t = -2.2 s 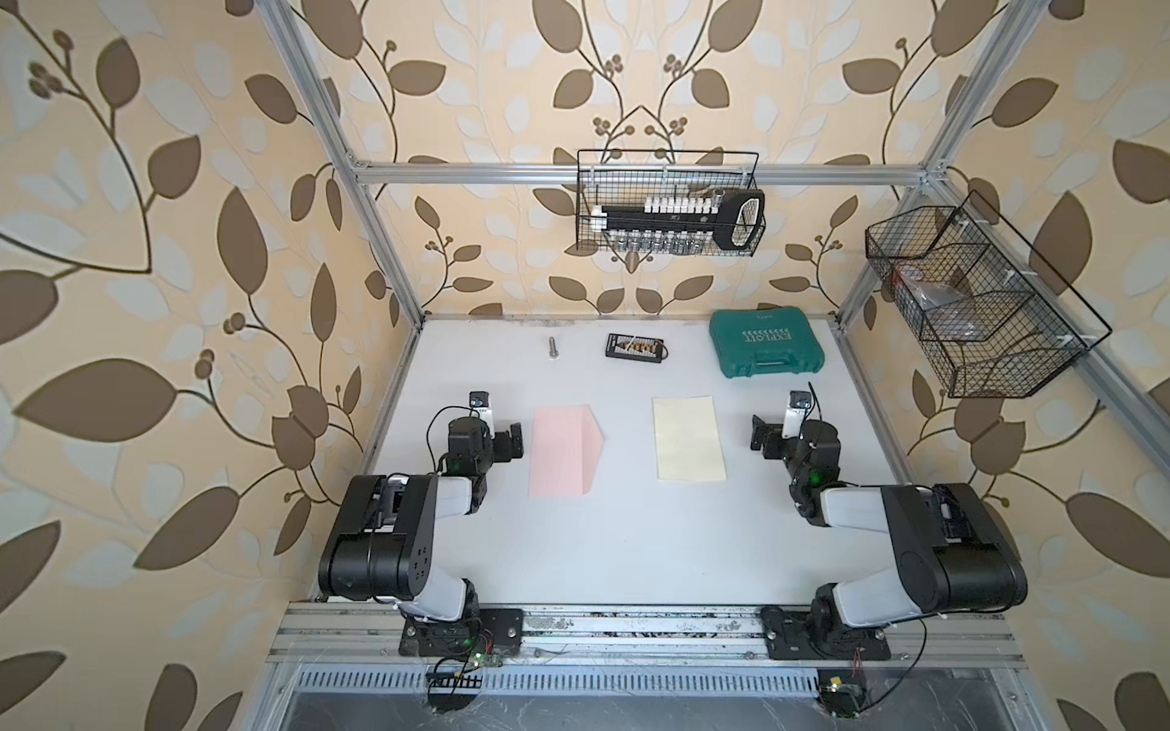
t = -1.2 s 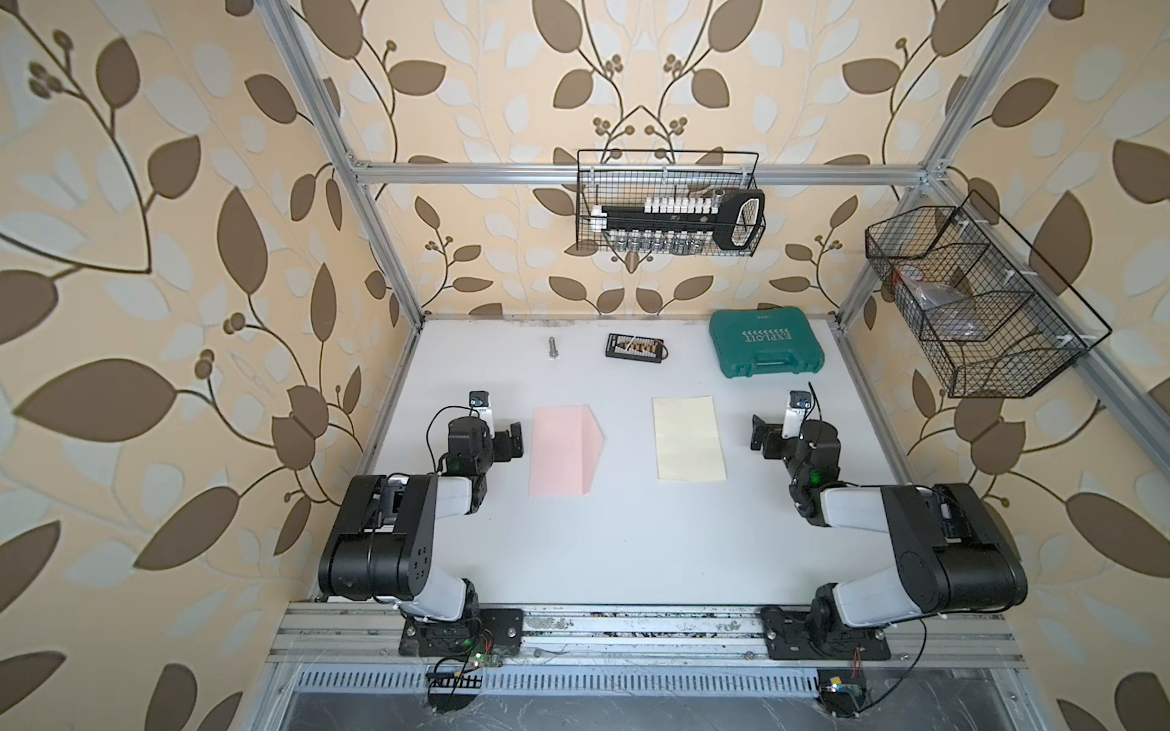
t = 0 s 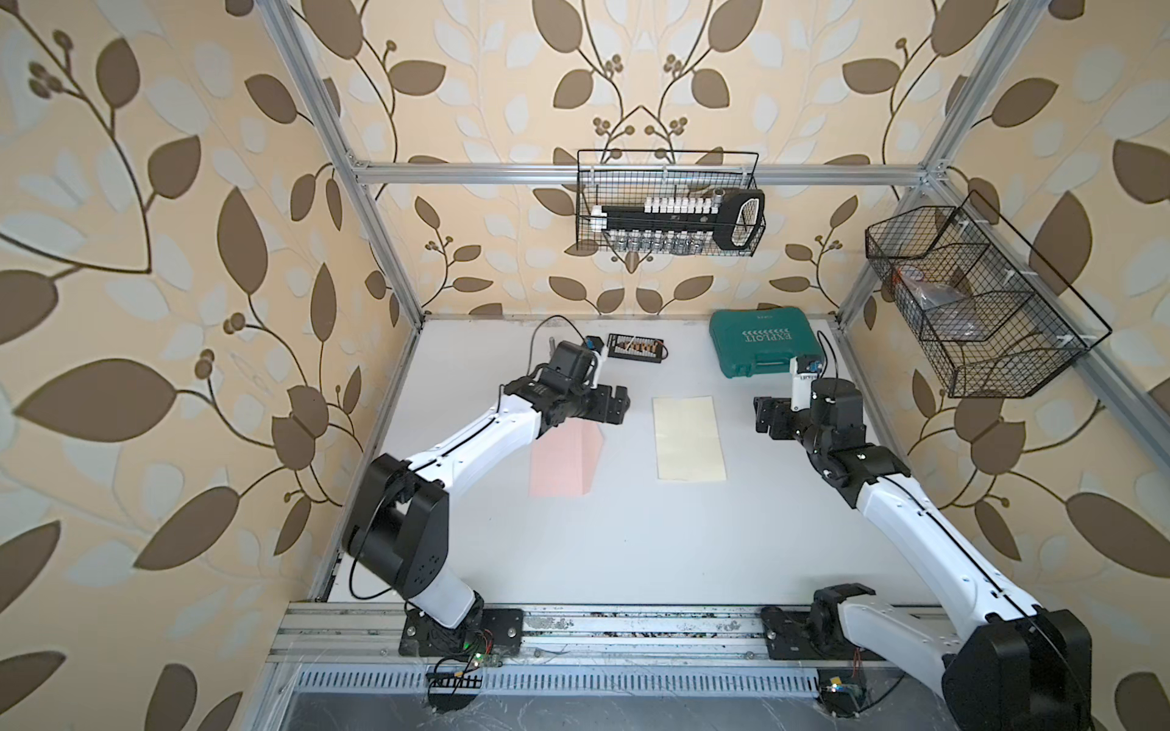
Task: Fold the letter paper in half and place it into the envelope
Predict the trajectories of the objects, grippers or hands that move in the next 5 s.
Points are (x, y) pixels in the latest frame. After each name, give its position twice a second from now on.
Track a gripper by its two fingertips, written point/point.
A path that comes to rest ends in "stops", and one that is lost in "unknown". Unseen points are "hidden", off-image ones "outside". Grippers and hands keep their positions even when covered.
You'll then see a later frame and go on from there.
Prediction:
cream letter paper: (689, 439) (689, 439) (689, 439) (689, 439) (688, 441) (687, 442) (687, 445) (687, 448) (687, 452) (687, 467) (685, 483)
robot's left gripper: (584, 395)/(626, 402) (644, 407)/(672, 412) (662, 429)/(683, 431) (670, 420)/(691, 422) (668, 423)/(689, 426) (667, 427)/(688, 430) (667, 429)/(688, 434) (668, 434)/(687, 439) (668, 438)/(686, 443) (660, 437)/(691, 445) (611, 403)/(641, 407)
robot's right gripper: (757, 400)/(801, 401) (728, 428)/(767, 417) (732, 445)/(770, 427) (733, 451)/(768, 429) (719, 485)/(744, 443) (739, 524)/(744, 474) (713, 498)/(714, 453) (698, 478)/(700, 441) (702, 479)/(702, 468) (702, 486)/(703, 484) (704, 507)/(704, 505)

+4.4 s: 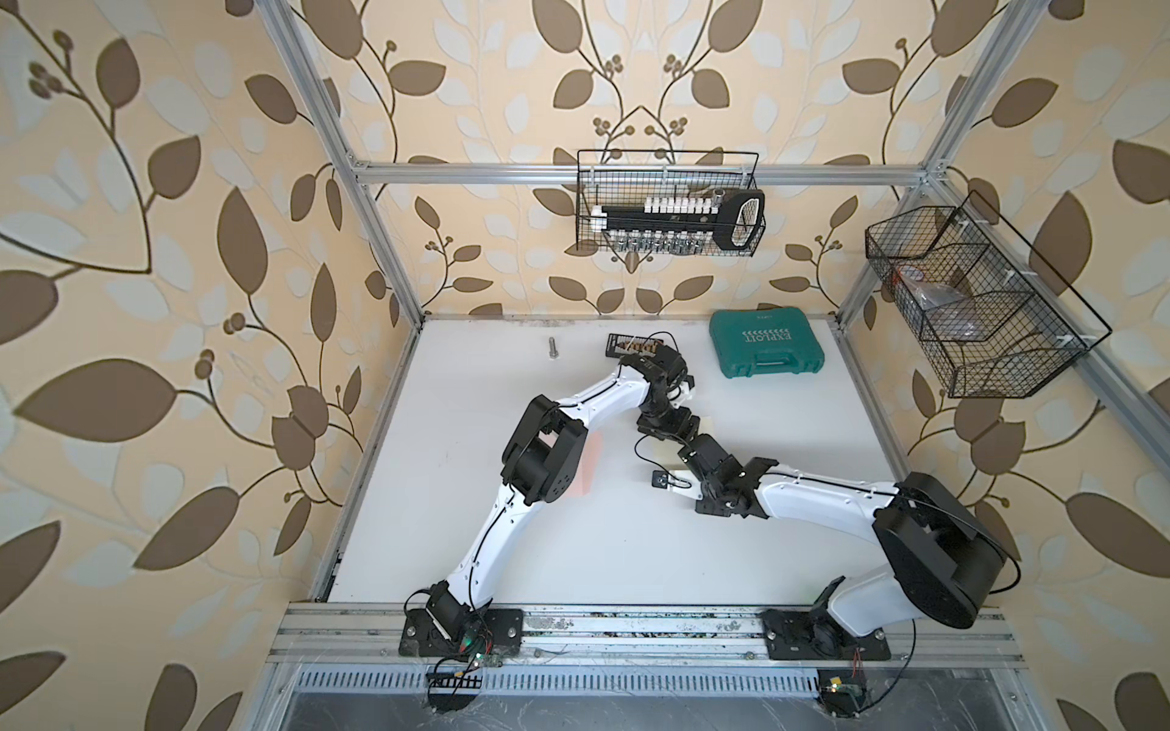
cream letter paper: (687, 464) (686, 480) (684, 495) (671, 492) (667, 492) (669, 493) (671, 493) (673, 492) stops
robot's left gripper: (664, 436)/(694, 444) (619, 412)/(649, 417) (596, 400)/(625, 404) (584, 412)/(608, 416) (607, 447)/(626, 453) (628, 473)/(638, 476) (640, 476)/(645, 478) (641, 481)/(644, 482) stops
robot's right gripper: (703, 484)/(703, 482) (705, 501)/(705, 499) (685, 514)/(685, 513) (662, 505)/(663, 504) (668, 495)/(669, 494) (675, 497)/(676, 497) stops

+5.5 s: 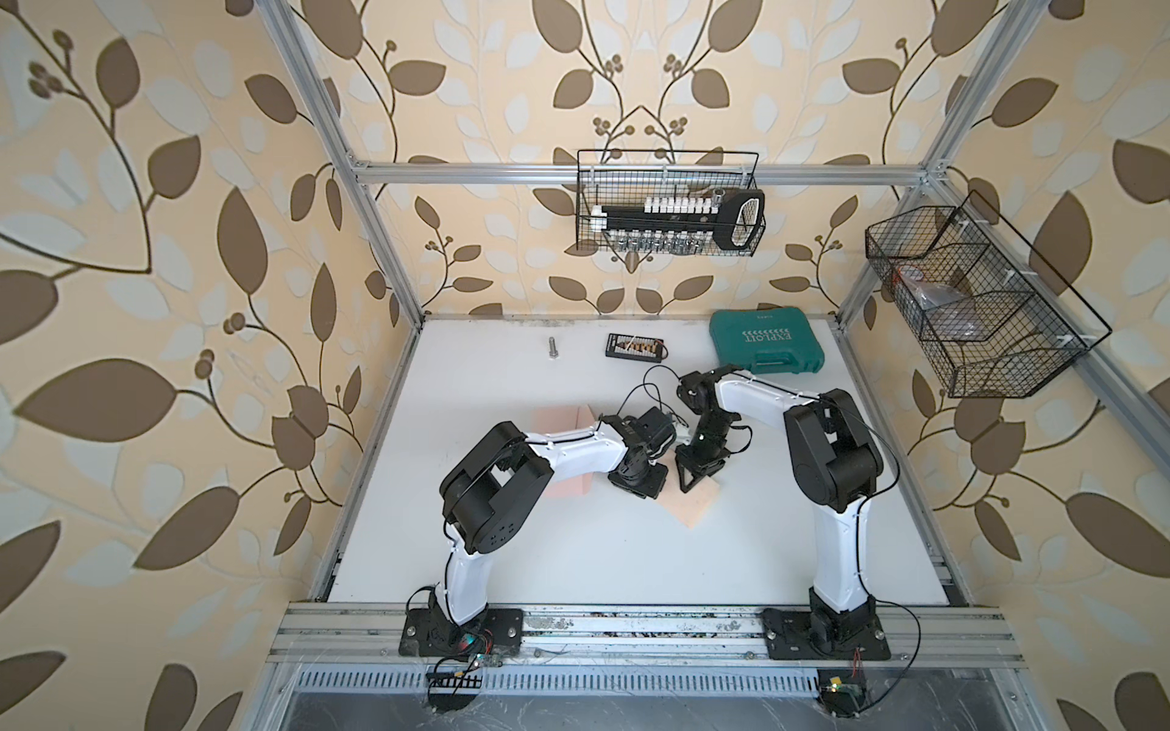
robot's left gripper: (647, 491)/(649, 492) (648, 492)/(650, 493) (651, 493)/(653, 493) (645, 495)/(647, 495) (647, 498)/(648, 498) (651, 500)/(652, 501) (651, 500)/(652, 501) (651, 500)/(653, 500) (672, 458)/(687, 460) (663, 447)/(673, 449) (656, 460)/(664, 461)
robot's right gripper: (684, 490)/(695, 485) (717, 444)/(718, 443) (684, 496)/(686, 496) (669, 492)/(671, 493) (664, 503)/(665, 504) (667, 509)/(668, 509) (684, 520)/(685, 521) (706, 532)/(707, 533) (707, 486)/(708, 487) (685, 537)/(688, 538) (693, 530)/(695, 531)

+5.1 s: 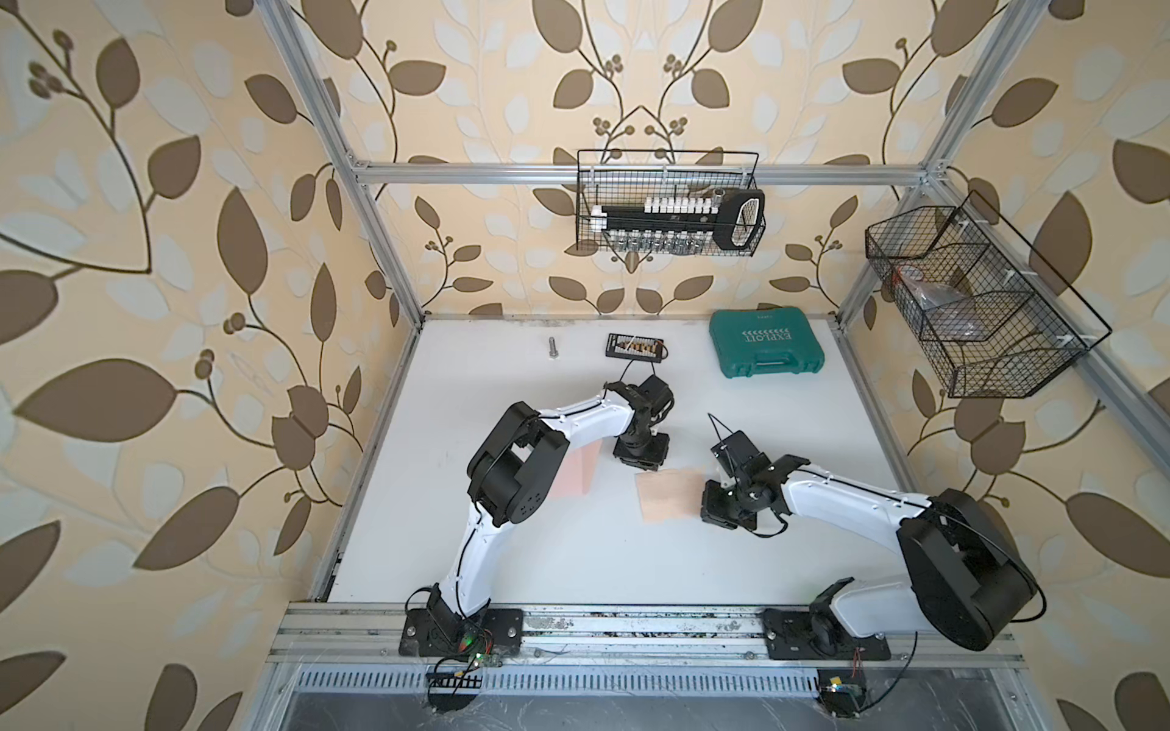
robot's left gripper: (649, 468)/(657, 469) (630, 487)/(639, 489) (643, 480)/(652, 481) (646, 489)/(653, 490) (647, 490)/(653, 491) (636, 491)/(660, 494) (633, 472)/(656, 464) (645, 474)/(662, 464) (649, 474)/(661, 466) stops
robot's right gripper: (704, 518)/(706, 519) (699, 488)/(724, 499) (693, 503)/(716, 519) (676, 494)/(694, 513) (662, 485)/(676, 501) (671, 495)/(675, 500) (683, 488)/(686, 491) (669, 473)/(671, 476) (662, 485)/(665, 487) stops

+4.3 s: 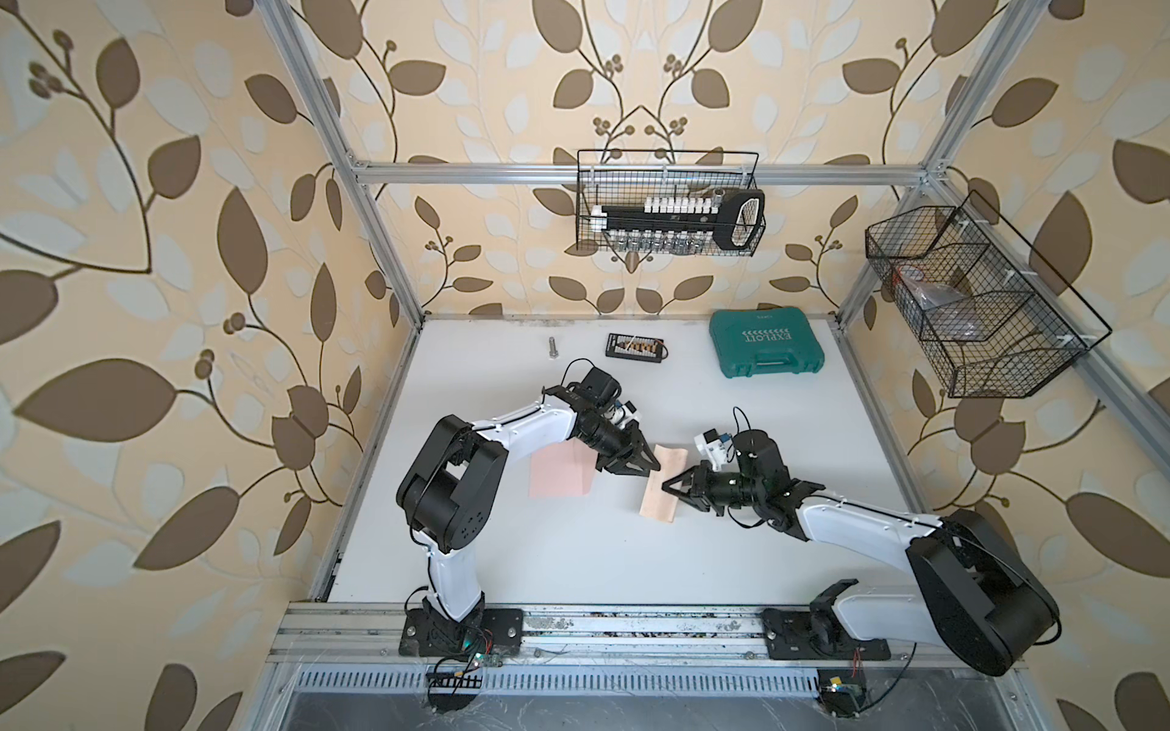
cream letter paper: (664, 484) (665, 484) (666, 484) (669, 484) (660, 468) (664, 475) (666, 479) (669, 483) (677, 484) (686, 472) (693, 489)
robot's left gripper: (652, 473)/(660, 468) (656, 471)/(656, 470) (656, 471)/(657, 470) (657, 470)/(658, 470) (647, 452)/(647, 451) (647, 457)/(647, 457) (645, 462)/(646, 461) (638, 470)/(643, 464) (584, 433)/(614, 429) (604, 432)/(636, 448) (588, 438)/(613, 467)
robot's right gripper: (663, 487)/(666, 490) (663, 487)/(666, 490) (663, 487)/(668, 491) (658, 485)/(674, 497) (679, 479)/(694, 494) (675, 472)/(682, 488) (680, 475)/(682, 482) (683, 483)/(683, 483) (684, 482)/(685, 483) (691, 466)/(692, 467) (699, 485)/(700, 485)

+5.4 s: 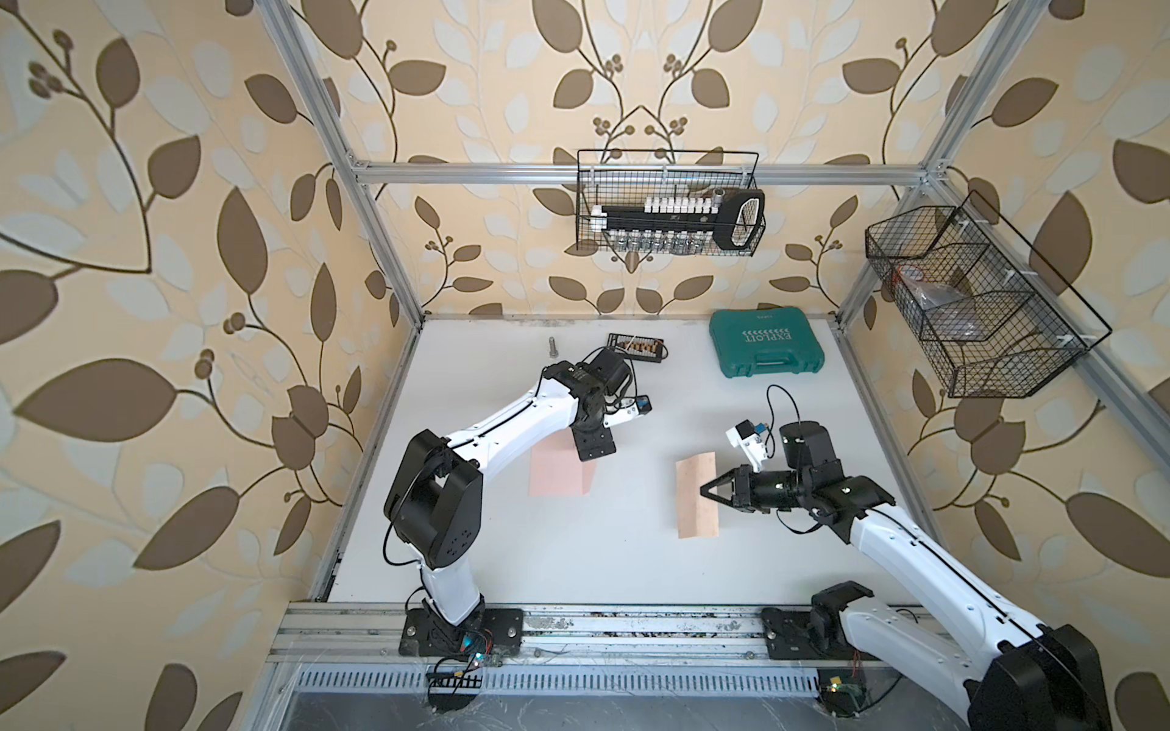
cream letter paper: (697, 495) (697, 495) (700, 500) (702, 506) (700, 503) (699, 497) (700, 491) (703, 484) (712, 484) (718, 488) (722, 491)
pink envelope: (565, 450) (565, 450) (559, 447) (532, 437) (529, 434) (528, 433) (543, 455) (564, 492) (584, 518) stops
robot's left gripper: (588, 413)/(598, 454) (587, 423)/(609, 457) (564, 420)/(594, 439) (532, 406)/(551, 407) (480, 411)/(494, 408) (486, 423)/(498, 421) (495, 440)/(507, 439) (513, 476)/(526, 476) (552, 501)/(564, 501) (602, 502)/(610, 506) (621, 501)/(627, 504)
robot's right gripper: (702, 491)/(702, 491) (701, 491)/(701, 491) (706, 497)/(707, 497) (707, 502)/(708, 503) (705, 502)/(706, 502) (703, 491)/(704, 491) (702, 489)/(702, 490) (708, 480)/(709, 481) (719, 479)/(720, 480) (725, 483)/(726, 483) (729, 485)/(730, 486)

